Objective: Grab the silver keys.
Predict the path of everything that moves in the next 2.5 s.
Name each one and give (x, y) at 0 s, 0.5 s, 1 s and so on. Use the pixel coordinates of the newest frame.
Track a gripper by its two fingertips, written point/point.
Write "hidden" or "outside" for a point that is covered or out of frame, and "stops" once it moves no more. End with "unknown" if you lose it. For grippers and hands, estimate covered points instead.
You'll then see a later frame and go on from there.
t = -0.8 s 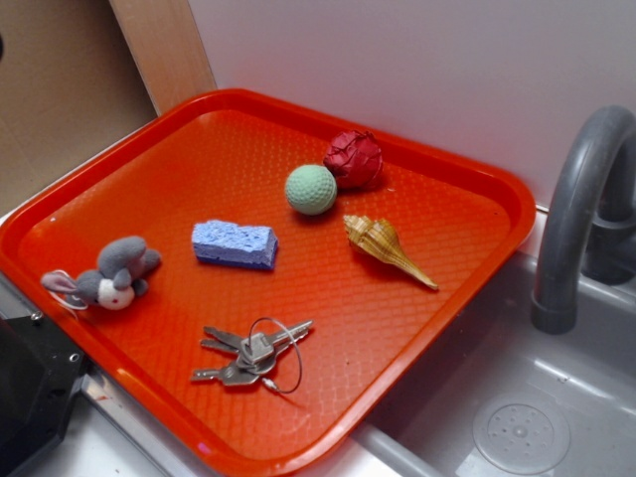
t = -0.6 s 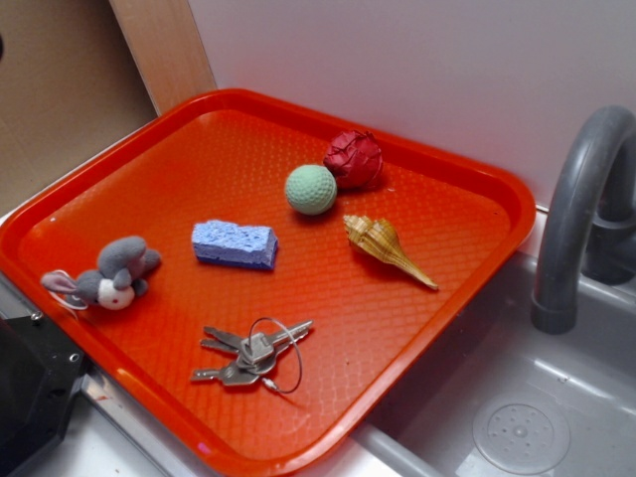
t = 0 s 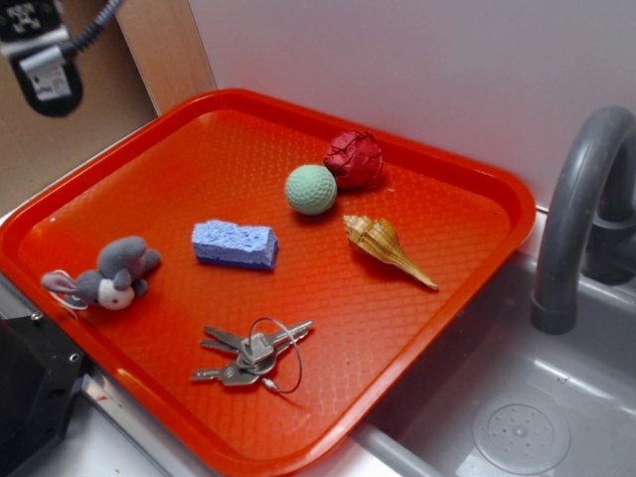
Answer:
robot's right gripper: (92, 69)/(102, 94) (218, 157)/(181, 210) (279, 204)/(233, 256) (282, 267)/(223, 323) (307, 299)/(254, 360) (313, 332)/(286, 370)

